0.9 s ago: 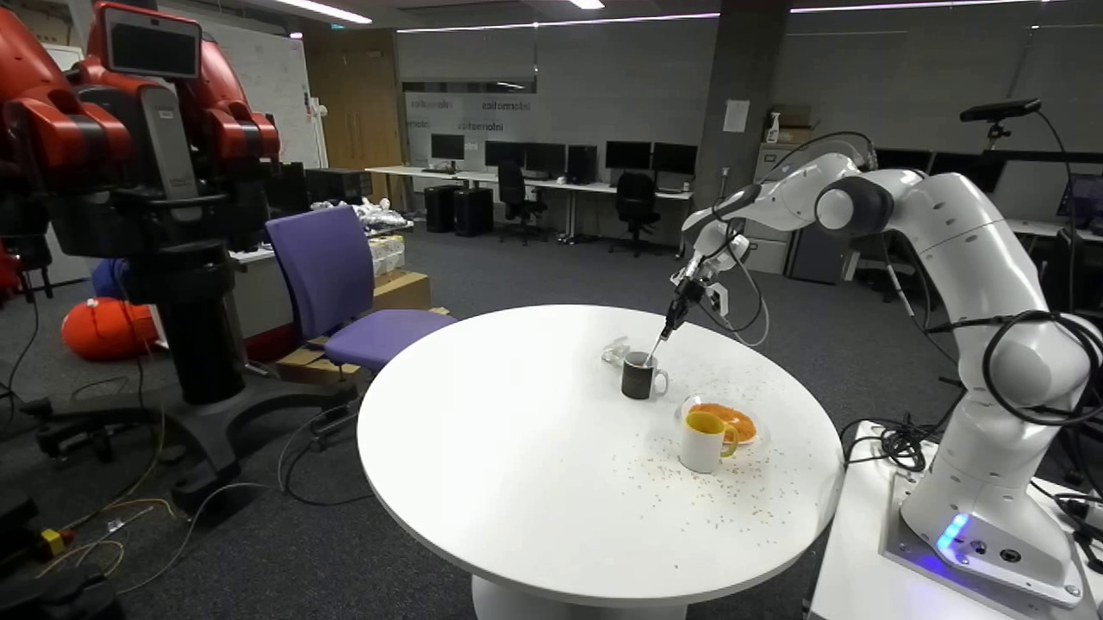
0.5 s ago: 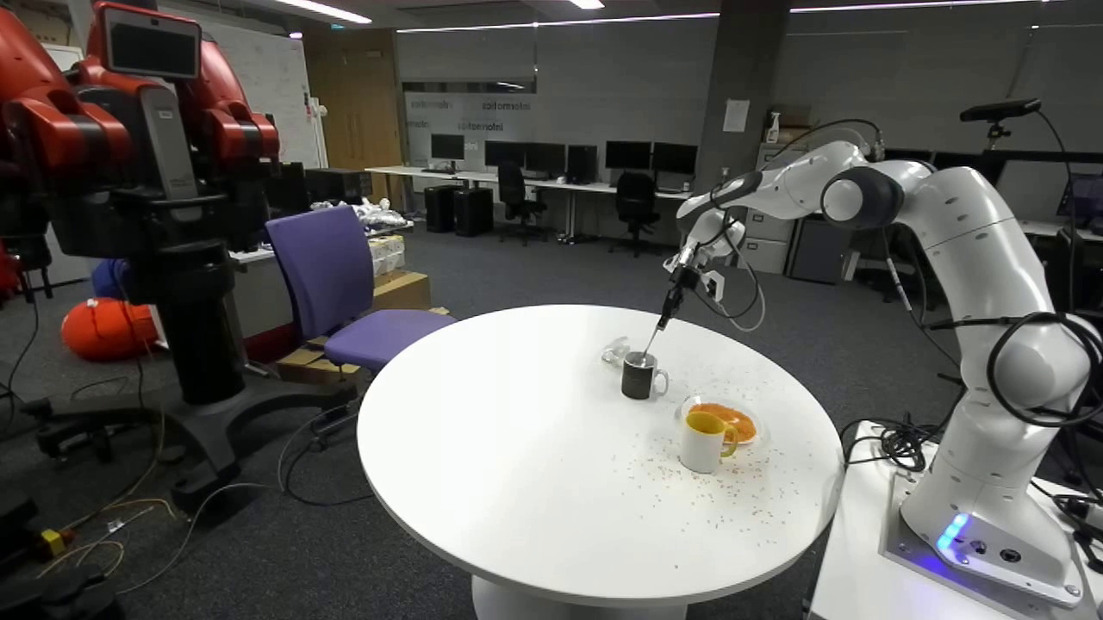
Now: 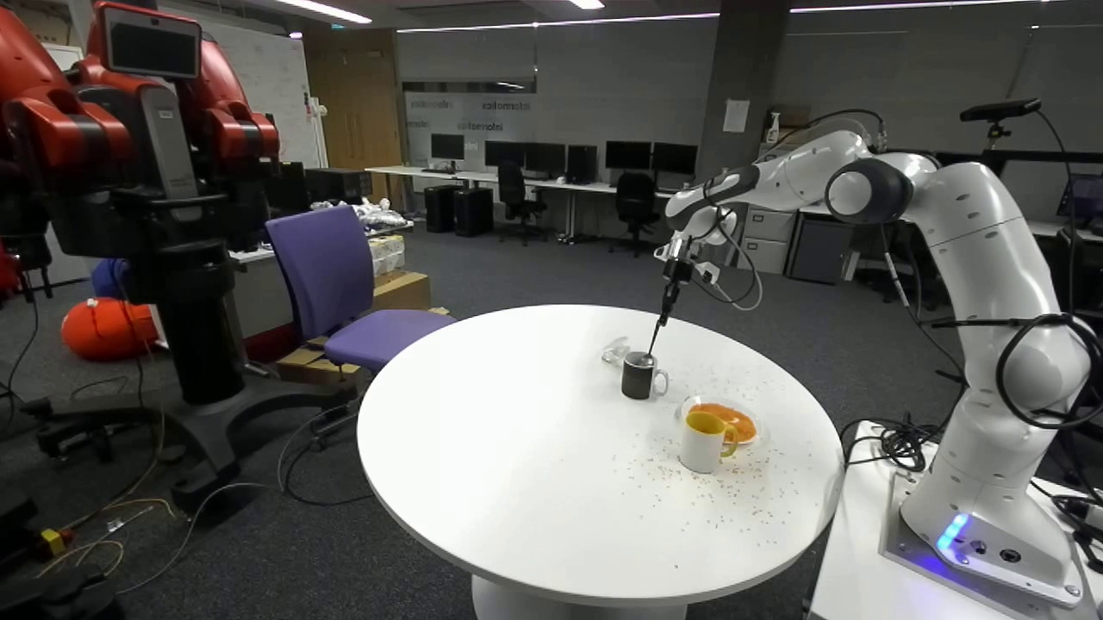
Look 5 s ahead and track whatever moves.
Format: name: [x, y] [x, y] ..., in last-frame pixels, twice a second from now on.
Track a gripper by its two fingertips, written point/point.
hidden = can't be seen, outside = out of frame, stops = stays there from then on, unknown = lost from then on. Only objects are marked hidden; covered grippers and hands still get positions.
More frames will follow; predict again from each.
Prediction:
metal spoon: [651, 348] [647, 338] [648, 327] [668, 323] [692, 336] [717, 353] [739, 369] [736, 376] [733, 382] [723, 381] [717, 386]
gripper: [662, 326]/[662, 326] [655, 321]/[655, 321] [656, 312]/[656, 312] [675, 305]/[675, 304] [711, 309]/[712, 308] [743, 330]/[743, 330] [750, 354]/[750, 353] [750, 372]/[751, 371] [742, 364]/[742, 364] [731, 363]/[731, 363] [722, 367]/[722, 366]

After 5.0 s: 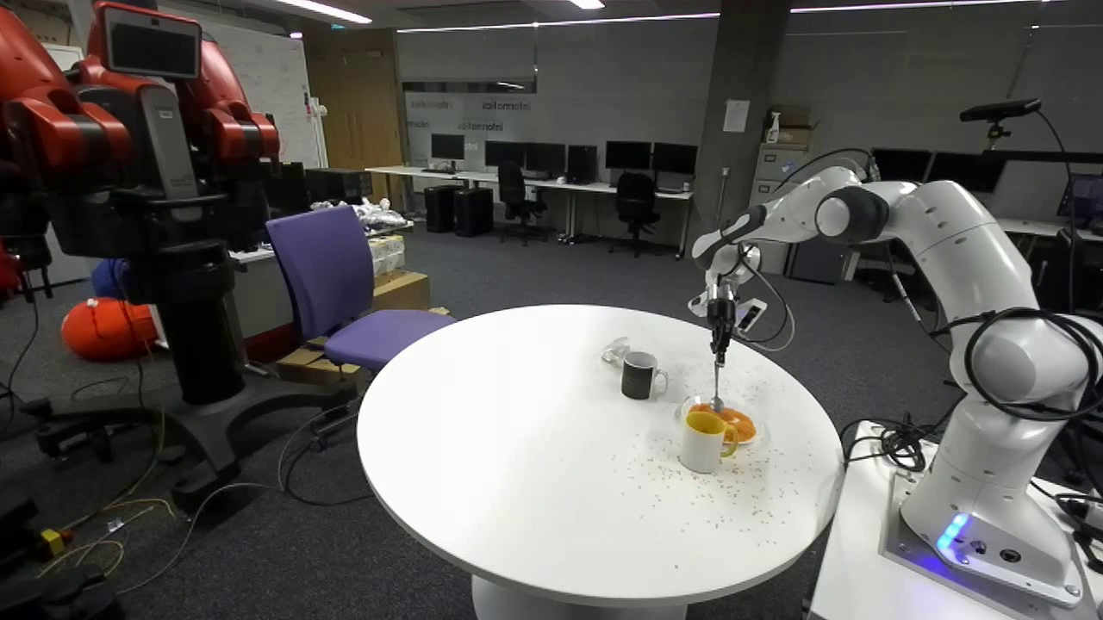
metal spoon: [717, 386] [714, 394] [712, 401] stops
gripper: [722, 367]/[722, 366] [710, 375]/[710, 375] [712, 381]/[712, 381] [713, 381]/[713, 381] [708, 384]/[711, 380] [702, 379]/[710, 370] [697, 361]/[705, 352] [701, 337]/[709, 330] [718, 329]/[722, 322] [756, 329]/[757, 326] [799, 341]/[800, 338]

